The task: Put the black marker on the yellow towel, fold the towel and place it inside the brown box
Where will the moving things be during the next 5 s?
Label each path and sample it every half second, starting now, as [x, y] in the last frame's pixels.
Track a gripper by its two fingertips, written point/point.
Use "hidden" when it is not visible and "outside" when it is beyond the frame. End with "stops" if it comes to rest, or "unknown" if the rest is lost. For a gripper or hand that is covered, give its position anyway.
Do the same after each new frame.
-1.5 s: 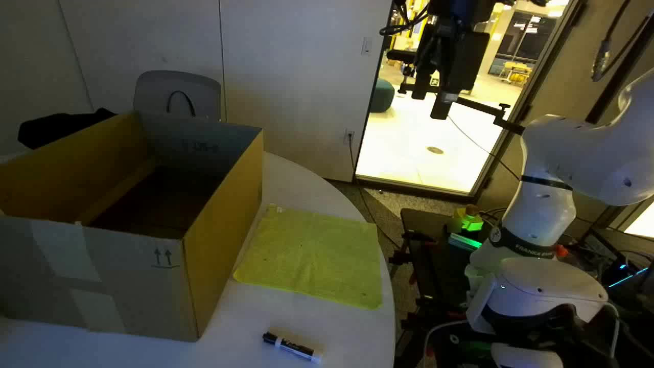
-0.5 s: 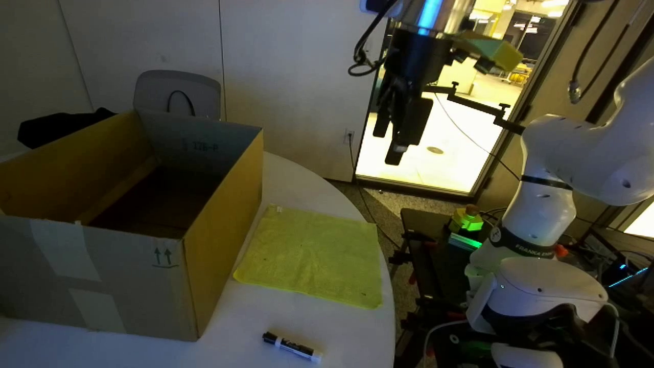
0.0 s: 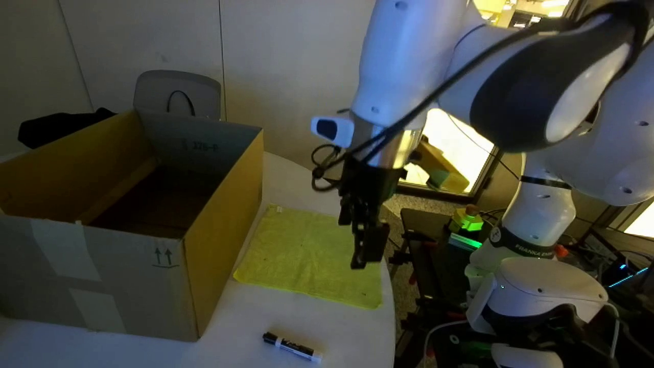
black and white marker: [292, 348] [292, 348] [292, 348] [292, 348] [292, 348] [292, 348] [292, 348] [295, 356] [295, 357] [296, 316] [307, 267]
gripper: [343, 222]/[355, 261] [320, 290]/[330, 340] [303, 319]/outside [299, 333]/outside [300, 336]/outside [302, 342]/outside [300, 340]/outside [294, 351]/outside [297, 355]/outside [298, 317]/[297, 328] [311, 254]/[309, 262]

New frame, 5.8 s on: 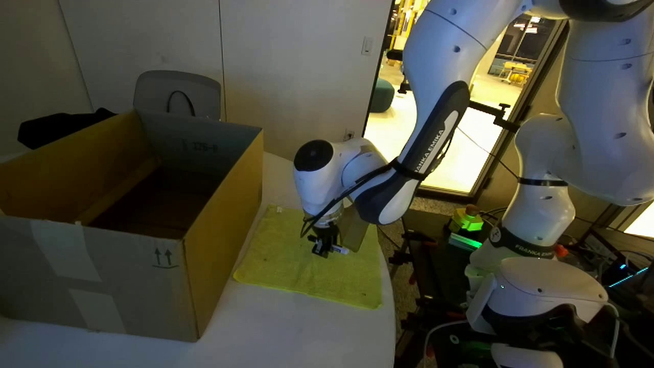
black and white marker: [328, 245] [328, 250] [325, 254] [325, 254] hidden hidden hidden hidden [328, 269] [328, 268] hidden
yellow towel: [312, 256] [311, 256] [309, 259] [309, 259] [309, 259] [309, 259] [309, 259] [309, 265] [310, 272] [311, 272] [317, 263]
gripper: [332, 243]/[329, 250] [335, 247]/[331, 255] [331, 234]/[320, 257] [319, 246]/[307, 278] [321, 280]/[313, 315] [322, 286]/[315, 320] [321, 289]/[315, 321] [321, 296]/[317, 316] [321, 310]/[321, 314] [328, 302]/[328, 305] [342, 268]/[341, 271]

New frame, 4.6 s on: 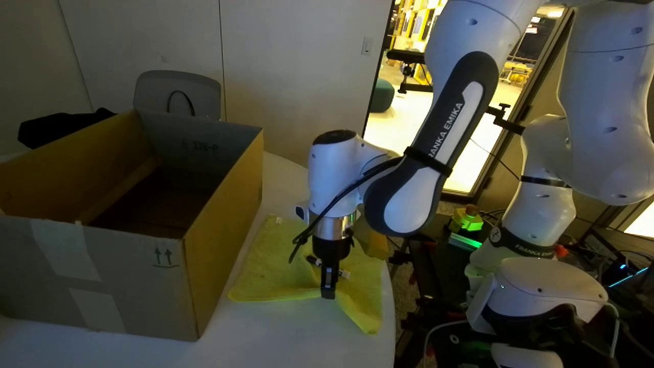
yellow towel: [312, 271] [318, 261] [320, 260] stops
gripper: [329, 296]/[329, 299] [347, 263]/[346, 266] [363, 252]/[361, 254] [370, 248]/[360, 256] [367, 235]/[347, 251] [359, 221]/[344, 237] [350, 216]/[340, 232] [340, 221]/[332, 238] [338, 223]/[332, 239] [334, 230]/[332, 239] [331, 236]/[330, 245]

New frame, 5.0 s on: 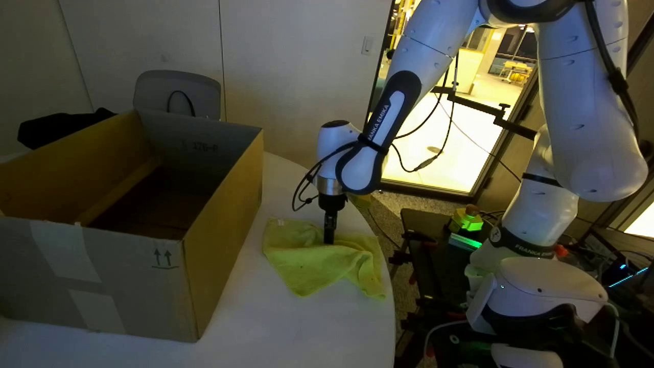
yellow towel: [324, 257] [324, 257] [323, 257] [321, 267] [319, 277] [318, 283] stops
gripper: [331, 236]/[330, 245] [328, 246]/[328, 247] [321, 236]/[321, 236] [313, 246]/[313, 246] [328, 293]/[328, 293] [332, 304]/[337, 314] [324, 288]/[337, 319] [333, 260]/[341, 295] [339, 247]/[344, 279] [341, 251]/[345, 280] [341, 267]/[345, 294]

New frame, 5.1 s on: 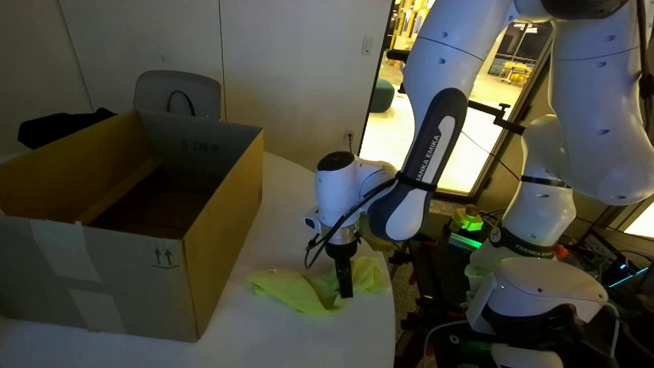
yellow towel: [318, 284] [313, 283] [307, 247] [301, 209] [281, 166] [225, 108] [190, 123] [190, 155] [188, 194] [185, 226] [185, 226]
gripper: [340, 268]/[345, 295] [339, 276]/[342, 291] [335, 281]/[335, 284] [326, 236]/[326, 236] [299, 164]/[299, 164] [239, 115]/[239, 115] [195, 127]/[195, 127] [194, 146]/[183, 151] [202, 129]/[173, 145] [225, 98]/[201, 114] [280, 89]/[267, 101]

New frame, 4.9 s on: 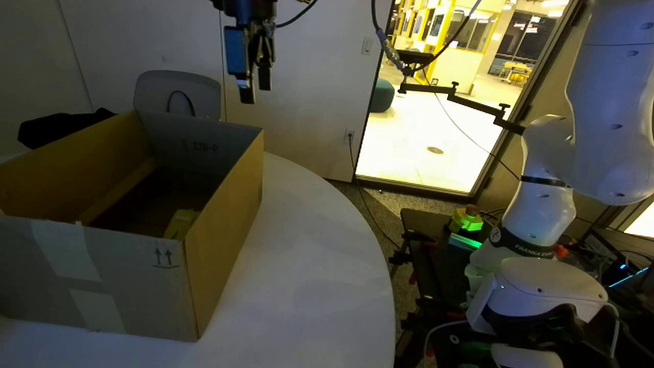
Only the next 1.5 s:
gripper: [264, 88]/[249, 102] [316, 98]/[307, 109] [330, 118]/[323, 131] [350, 143]/[346, 159]

